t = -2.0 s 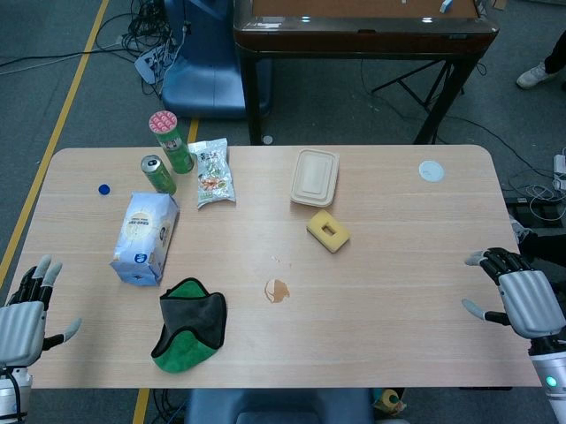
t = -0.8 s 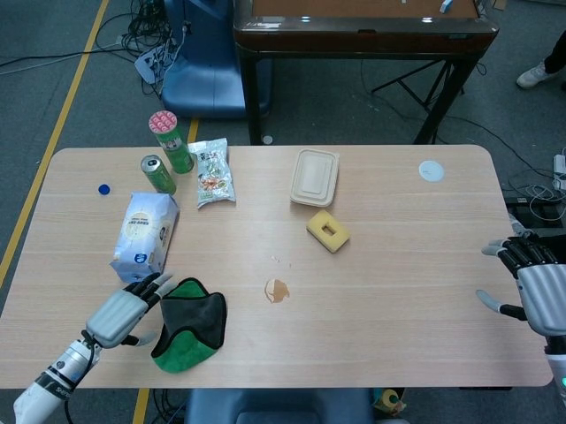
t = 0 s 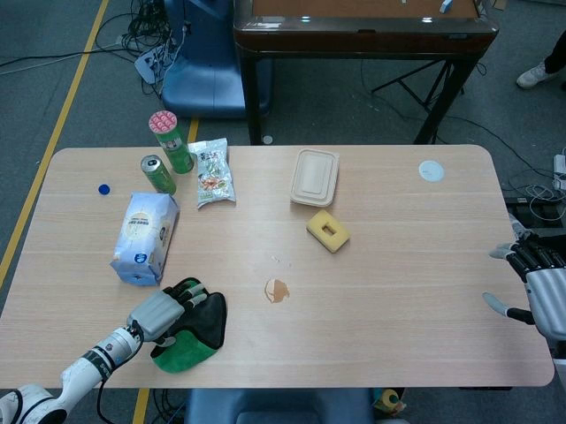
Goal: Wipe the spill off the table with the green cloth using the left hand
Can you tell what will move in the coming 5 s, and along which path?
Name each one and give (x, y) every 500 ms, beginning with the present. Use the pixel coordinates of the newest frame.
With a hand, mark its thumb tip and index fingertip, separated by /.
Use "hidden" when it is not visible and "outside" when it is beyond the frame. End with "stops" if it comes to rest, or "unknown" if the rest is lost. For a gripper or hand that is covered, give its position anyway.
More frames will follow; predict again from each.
green and grey cloth: (190, 324) (192, 324) (197, 318) (198, 317) (197, 319) (197, 322) (202, 304) (229, 283) (262, 291) (272, 293) (258, 285)
left robot hand: (174, 340)/(206, 296) (182, 337)/(212, 297) (195, 323)/(220, 283) (195, 324)/(212, 296) (196, 327)/(209, 305) (197, 327)/(204, 308) (203, 310)/(202, 296) (227, 289)/(224, 274) (261, 295)/(260, 280) (273, 295)/(273, 282) (256, 285)/(257, 274)

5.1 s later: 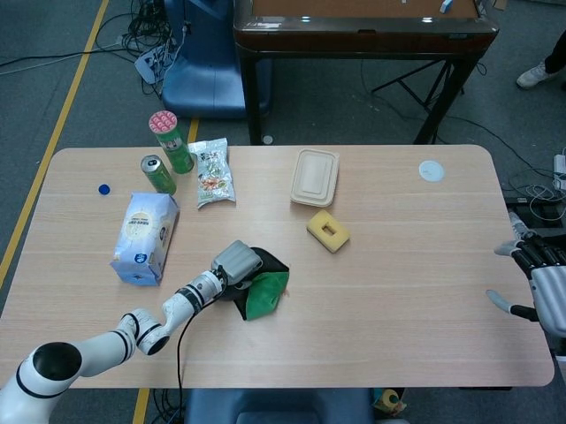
green and grey cloth: (254, 283) (270, 301) (280, 306) (269, 287) (267, 288) (268, 293) (258, 284) (222, 266) (208, 269) (206, 274) (206, 274)
left robot hand: (251, 283)/(252, 272) (270, 307)/(271, 295) (281, 310)/(282, 298) (267, 286)/(268, 276) (267, 291)/(268, 280) (269, 297)/(269, 286) (255, 284)/(256, 273) (213, 266)/(213, 255) (194, 269)/(196, 252) (175, 261)/(185, 213) (133, 268)/(128, 215)
right robot hand: (487, 291)/(494, 251) (487, 291)/(494, 251) (490, 292)/(497, 252) (489, 292)/(497, 251) (487, 291)/(495, 251) (486, 291)/(494, 251) (484, 291)/(491, 250) (482, 291)/(489, 251) (478, 289)/(485, 249) (481, 289)/(487, 249) (476, 289)/(480, 250)

